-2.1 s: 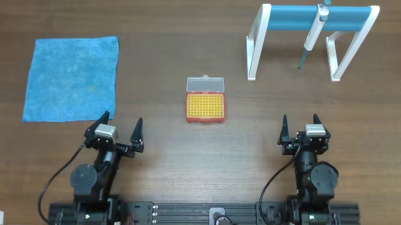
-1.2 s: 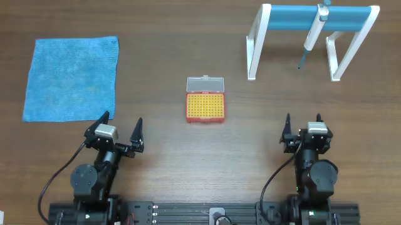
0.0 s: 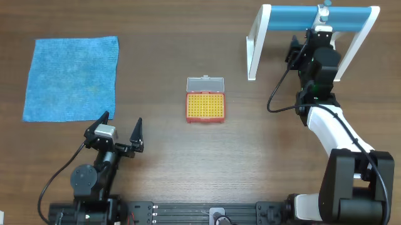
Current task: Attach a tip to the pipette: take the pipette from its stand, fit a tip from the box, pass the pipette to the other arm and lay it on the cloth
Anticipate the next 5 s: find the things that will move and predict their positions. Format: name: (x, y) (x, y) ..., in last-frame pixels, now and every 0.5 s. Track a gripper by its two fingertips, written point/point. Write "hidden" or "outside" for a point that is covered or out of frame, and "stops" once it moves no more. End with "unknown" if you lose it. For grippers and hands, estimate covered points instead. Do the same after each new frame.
white and blue pipette: (315, 32) (314, 29) (305, 31) (231, 41) (215, 92) (208, 89) (205, 89) (202, 87) (201, 86) (202, 84) (204, 84)
robot's right gripper: (298, 36)/(314, 38) (306, 35)/(309, 35) (305, 43)/(308, 43) (210, 38)/(214, 37) (212, 93)/(215, 91) (201, 87)/(204, 85) stops

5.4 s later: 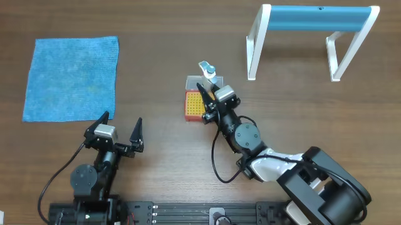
white and blue pipette: (207, 83) (209, 90) (205, 108) (210, 116) (211, 117) (213, 115) (216, 112) (217, 113) (214, 121) (211, 128) (181, 107)
yellow pipette tip: (203, 103) (201, 110) (194, 127) (195, 133) (195, 134) (196, 138) (196, 142) (196, 150) (194, 164) (193, 179) (180, 164)
robot's left gripper: (108, 109)/(139, 116) (108, 109)/(139, 116) (108, 109)/(139, 116) (108, 109)/(139, 116) (108, 109)/(139, 116) (109, 110)/(139, 116) (133, 113)/(139, 117) (169, 77)/(170, 87) (229, 107)/(223, 124) (228, 110)/(227, 113) (191, 78)/(192, 78)
robot's right gripper: (202, 82)/(205, 81) (206, 81)/(209, 79) (192, 113)/(194, 110) (200, 121)/(202, 118) (199, 121)/(202, 118) (199, 121)/(202, 118) (200, 120)/(202, 117) (202, 128)/(203, 126) (199, 137)/(200, 134) (199, 140)/(201, 132) (257, 118)/(263, 104)

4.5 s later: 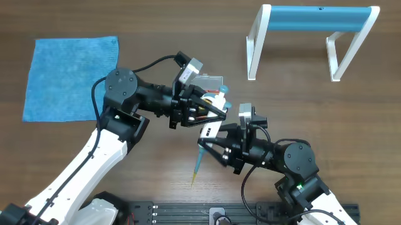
white and blue pipette: (211, 128) (181, 107) (71, 79) (68, 65) (69, 68) (86, 79) stops
yellow pipette tip: (193, 179) (180, 164) (91, 136) hidden hidden (85, 115) hidden (83, 120) stops
robot's left gripper: (228, 110)/(227, 113) (191, 78)/(192, 78) (68, 54)/(73, 52) (69, 53)/(74, 53) (75, 57)/(79, 57) (68, 62)/(91, 59) (50, 39)/(89, 43) (108, 118)/(136, 116) (107, 128)/(134, 124) (106, 129)/(133, 127) (103, 128)/(132, 124)
robot's right gripper: (199, 140)/(201, 132) (257, 118)/(263, 104) (264, 120)/(268, 110) (253, 116)/(257, 111) (252, 113)/(257, 109) (253, 111)/(258, 107) (260, 108)/(267, 103) (288, 104)/(299, 99) (299, 108)/(309, 102) stops

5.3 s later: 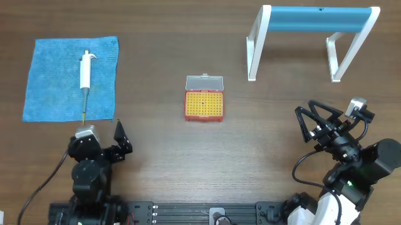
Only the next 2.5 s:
robot's left gripper: (87, 128)/(118, 120) (83, 116)/(114, 108) stops
robot's right gripper: (298, 108)/(309, 102) (298, 108)/(308, 103) (278, 111)/(285, 104) (268, 121)/(294, 116) (288, 116)/(316, 116) (288, 116)/(316, 116)

